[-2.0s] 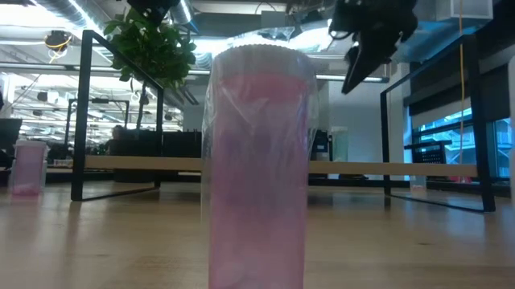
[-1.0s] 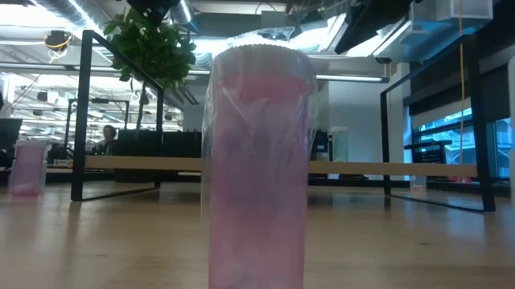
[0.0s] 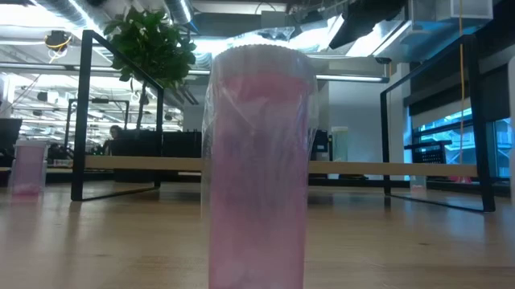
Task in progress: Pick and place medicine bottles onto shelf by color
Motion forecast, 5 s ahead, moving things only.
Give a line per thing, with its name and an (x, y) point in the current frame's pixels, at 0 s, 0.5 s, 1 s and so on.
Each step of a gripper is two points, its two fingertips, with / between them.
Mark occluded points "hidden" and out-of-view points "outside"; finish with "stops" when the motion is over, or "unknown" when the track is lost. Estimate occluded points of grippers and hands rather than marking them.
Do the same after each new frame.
robot's left gripper: outside (23, 8)/(23, 8) (21, 17)/(21, 17) (29, 20)/(29, 20) (30, 20)/(30, 20) (29, 16)/(25, 13) (43, 39)/(8, 16) (28, 69)/outside (30, 112)/outside (50, 116)/(12, 112) (52, 128)/(22, 124)
robot's right gripper: (340, 36)/(331, 47) (339, 35)/(329, 46) outside/(336, 22) outside/(340, 4) stops

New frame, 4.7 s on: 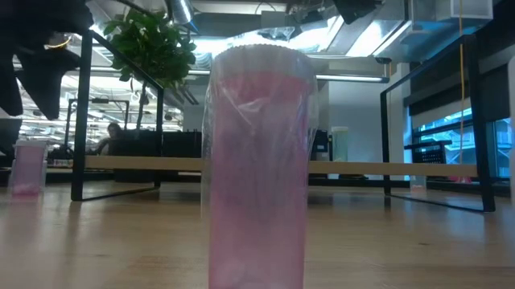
pink pill bottle: (28, 169) (28, 169) (28, 169) (28, 169) (27, 169) (22, 168) (14, 153) (0, 95) hidden (179, 39) (206, 82)
robot's left gripper: (52, 119)/(16, 115) (46, 139)/(14, 137) (42, 160)/(12, 161) (51, 158)/(19, 158) (45, 159)/(16, 159) (31, 161)/(17, 161) (17, 154)/(7, 152) outside outside (170, 19)/(168, 10) (210, 77)/(210, 74)

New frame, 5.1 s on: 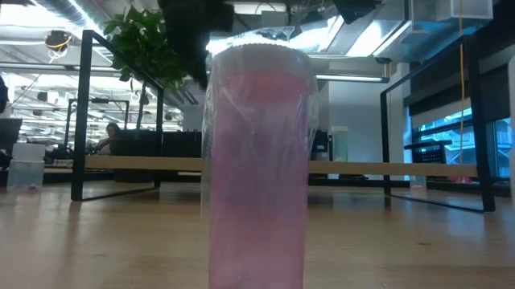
pink pill bottle: (212, 93) (197, 113) (189, 117) (190, 123) (188, 128) (186, 132) (188, 136) stops
robot's left gripper: (206, 90)/(206, 87) (200, 105)/(201, 103) (190, 110)/(192, 109) (191, 119)/(194, 118) (191, 119)/(194, 118) (187, 125)/(190, 125) (195, 125)/(197, 124) (191, 134)/(193, 134) (190, 135)/(193, 136) (187, 135)/(191, 136) (186, 135)/(191, 137)
robot's right gripper: outside/(340, 4) outside/(333, 4) (319, 37)/(315, 46) stops

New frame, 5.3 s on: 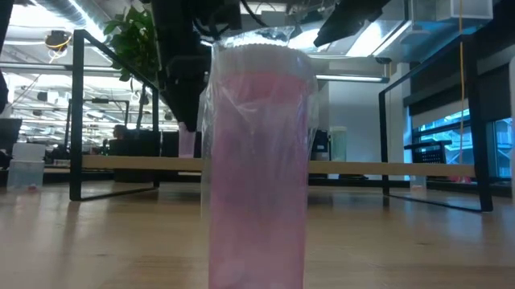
robot's left gripper: (188, 130)/(193, 131) (189, 105)/(194, 103) (168, 52)/(170, 43) (105, 33)/(112, 22) outside (13, 21)/(0, 3) (18, 65)/(1, 49) (32, 97)/(20, 90) (35, 122)/(42, 122) (27, 139)/(41, 141) (24, 141)/(44, 142)
robot's right gripper: (318, 37)/(315, 45) (318, 36)/(314, 45) (318, 36)/(314, 45) (318, 36)/(314, 45) outside/(319, 19) outside/(315, 11) stops

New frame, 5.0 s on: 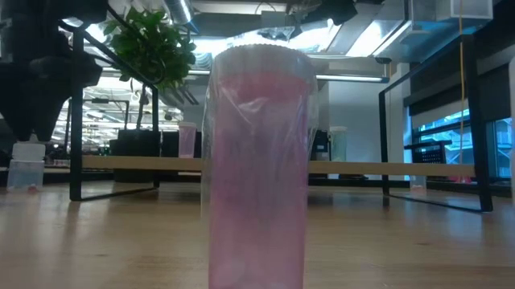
clear bottle with white cap: (27, 168) (27, 168) (28, 168) (27, 167) (22, 158) (45, 113) (75, 67) (112, 35) (149, 26) (204, 23) (225, 47)
robot's left gripper: (24, 141)/(44, 142) (17, 150)/(34, 156) (28, 156)/(42, 160) (30, 157)/(39, 159) (18, 148)/(26, 150) (41, 102)/(49, 103) (73, 62)/(80, 60) (108, 28)/(112, 22) (146, 20)/(148, 15) (201, 18)/(201, 12) (234, 60)/(233, 54)
robot's right gripper: outside/(316, 13) outside/(316, 13) outside/(316, 13) outside/(317, 15) outside/(317, 15) outside/(317, 15) outside/(318, 15) outside/(318, 15) outside/(317, 15) outside/(317, 15) (323, 20)/(311, 31)

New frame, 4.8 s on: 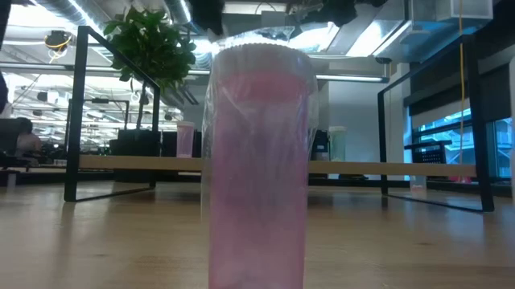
robot's left gripper: (222, 42)/(221, 35) (238, 90)/(237, 86) (240, 123)/(240, 120) (233, 126)/(234, 124) (232, 133)/(232, 131) (233, 133)/(234, 131) (234, 133)/(235, 130) (234, 134)/(236, 130) (232, 131)/(235, 126) (225, 103)/(228, 96) (201, 30)/(205, 15)
robot's right gripper: (333, 5)/(314, 22) (319, 27)/(310, 35) (324, 20)/(311, 31) stops

